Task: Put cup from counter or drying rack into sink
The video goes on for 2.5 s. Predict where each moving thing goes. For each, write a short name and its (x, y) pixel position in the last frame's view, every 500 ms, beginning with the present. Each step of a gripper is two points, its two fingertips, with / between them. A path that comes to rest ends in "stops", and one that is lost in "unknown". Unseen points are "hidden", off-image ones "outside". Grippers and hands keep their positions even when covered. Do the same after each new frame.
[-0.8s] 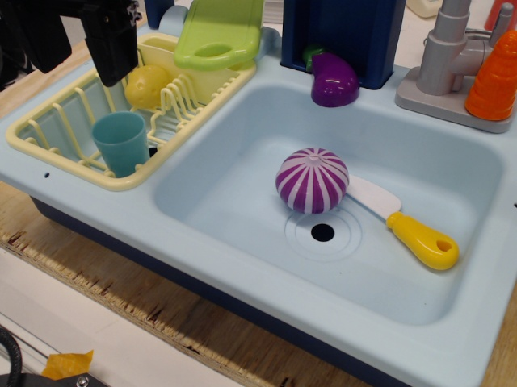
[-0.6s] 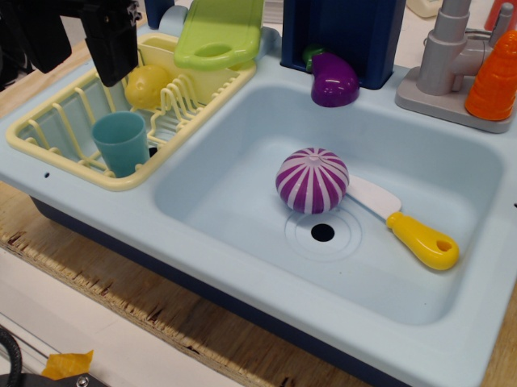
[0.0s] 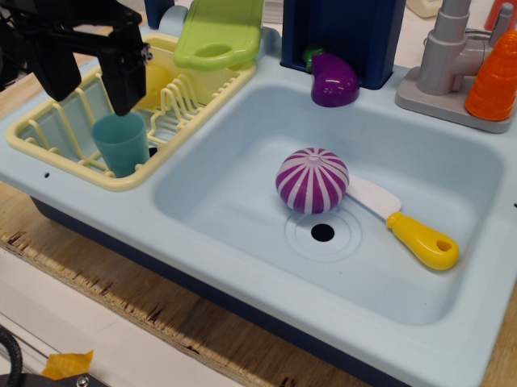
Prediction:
teal plastic cup: (122, 146) (122, 146) (119, 158) (119, 158) (117, 136) (115, 116)
black robot gripper: (68, 94)/(122, 114) (81, 114)/(132, 133) (89, 138)/(133, 153) (96, 143)/(118, 151) (91, 123)/(106, 129) (85, 105)/(99, 110)

